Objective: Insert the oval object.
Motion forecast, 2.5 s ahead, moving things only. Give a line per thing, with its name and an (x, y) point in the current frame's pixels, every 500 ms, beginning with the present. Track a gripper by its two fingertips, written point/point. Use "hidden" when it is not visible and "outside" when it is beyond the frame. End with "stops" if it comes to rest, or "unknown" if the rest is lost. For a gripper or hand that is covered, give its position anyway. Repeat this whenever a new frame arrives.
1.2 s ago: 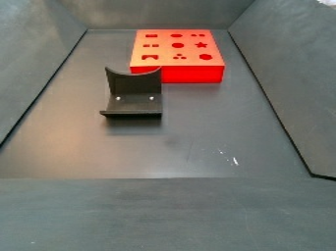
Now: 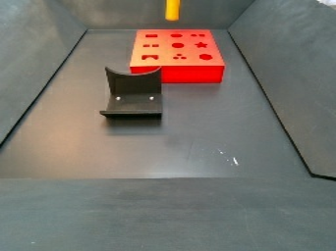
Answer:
yellow oval peg: (173, 3) (175, 15) (179, 18) (176, 22) (179, 28) (180, 34)
robot gripper: outside (167, 7)/(183, 7) (172, 12)/(187, 10) (170, 17)/(184, 16) (172, 24)/(187, 23) (173, 29)/(187, 28)

